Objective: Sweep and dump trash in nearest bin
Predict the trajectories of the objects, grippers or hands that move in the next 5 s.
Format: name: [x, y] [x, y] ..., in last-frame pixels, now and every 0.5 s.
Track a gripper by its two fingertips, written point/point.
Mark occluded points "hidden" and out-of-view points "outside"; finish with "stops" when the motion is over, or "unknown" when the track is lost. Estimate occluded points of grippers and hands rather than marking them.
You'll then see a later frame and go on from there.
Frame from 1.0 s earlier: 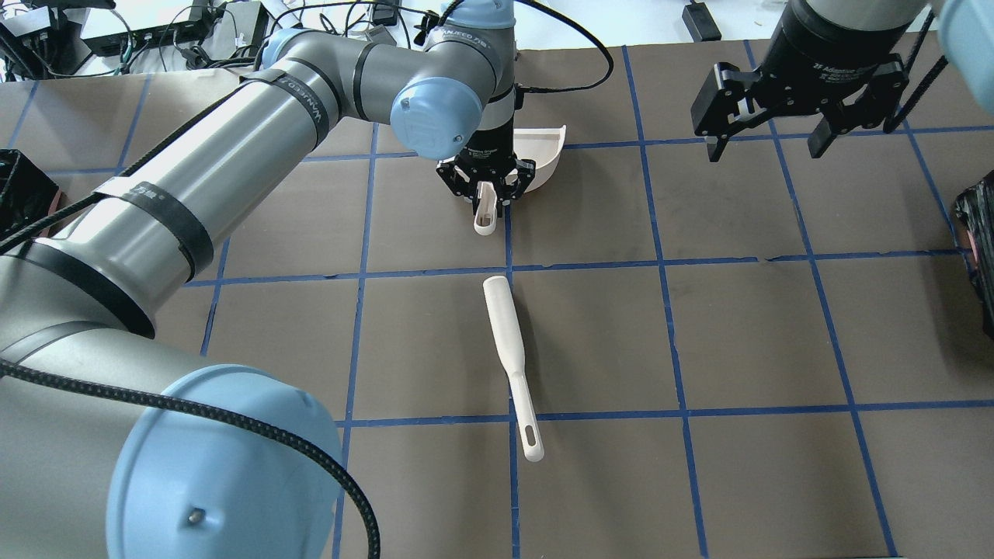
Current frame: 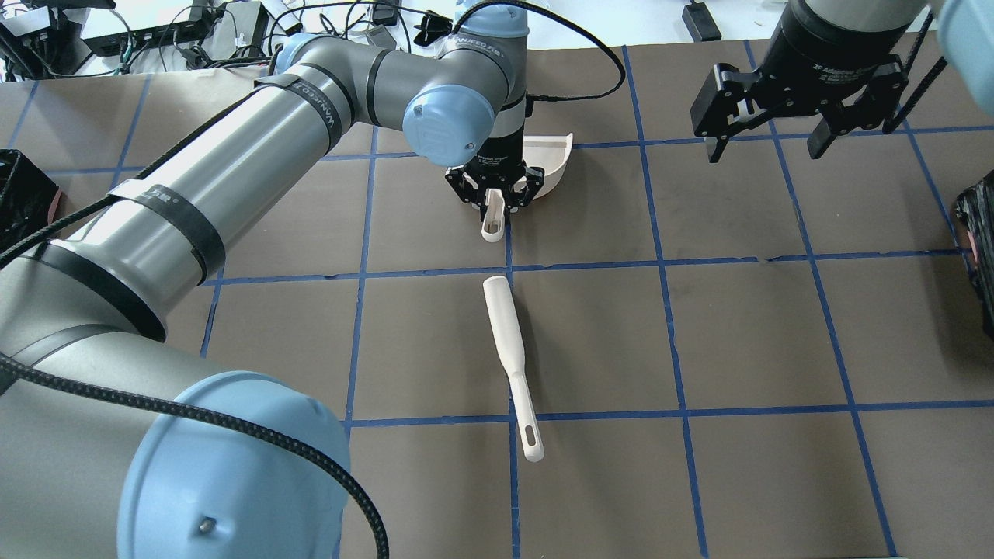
robot's left gripper: [489, 220]/[509, 222] [489, 219]/[511, 221] [481, 215]/[518, 218] [465, 195]/[523, 201] [431, 172]/[493, 177] [374, 153]/[442, 159] [332, 175]/[407, 183] [271, 176]/[355, 184] [157, 168]/[249, 173] [125, 172]/[217, 171] [143, 189]/[227, 189]

